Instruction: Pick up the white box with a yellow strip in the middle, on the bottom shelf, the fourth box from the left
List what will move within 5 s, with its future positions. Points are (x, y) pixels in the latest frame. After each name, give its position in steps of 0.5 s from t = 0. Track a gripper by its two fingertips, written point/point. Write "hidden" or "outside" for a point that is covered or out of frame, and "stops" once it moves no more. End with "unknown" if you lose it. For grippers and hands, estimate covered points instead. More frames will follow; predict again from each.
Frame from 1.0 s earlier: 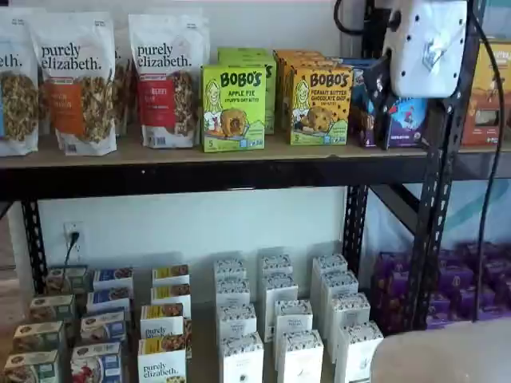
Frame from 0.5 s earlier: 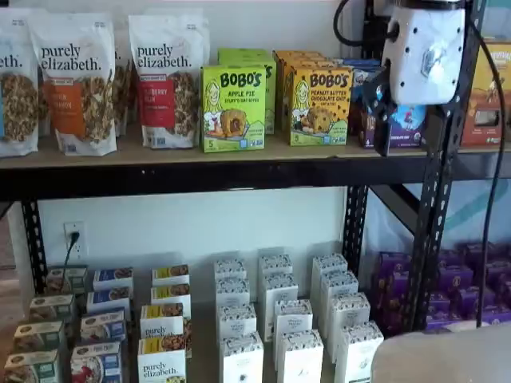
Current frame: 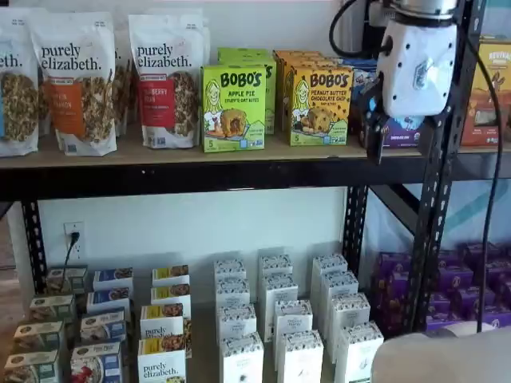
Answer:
white gripper with black fingers: (377, 165)/(430, 160) (363, 179)/(417, 172) (346, 204)/(396, 199) (332, 235)/(380, 229) (322, 258)/(368, 253) (313, 278)/(358, 273) (306, 296)/(350, 293) (298, 310)/(340, 308) (291, 318)/(332, 316) (284, 322)/(325, 319) (276, 329)/(316, 327)

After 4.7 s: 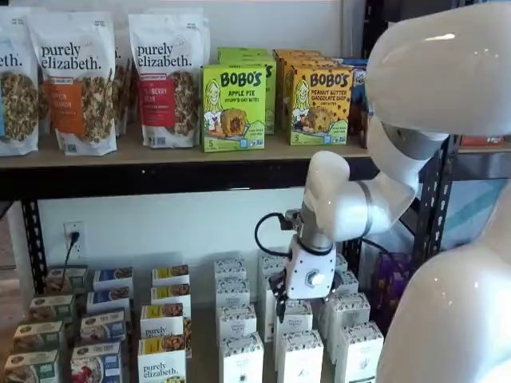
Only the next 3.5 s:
white gripper with black fingers: (281, 323)/(322, 321) (273, 333)/(312, 330) (265, 343)/(302, 340) (257, 352)/(293, 349) (251, 356)/(286, 353) (247, 354)/(281, 351) (242, 352)/(276, 348) (240, 349)/(273, 346)

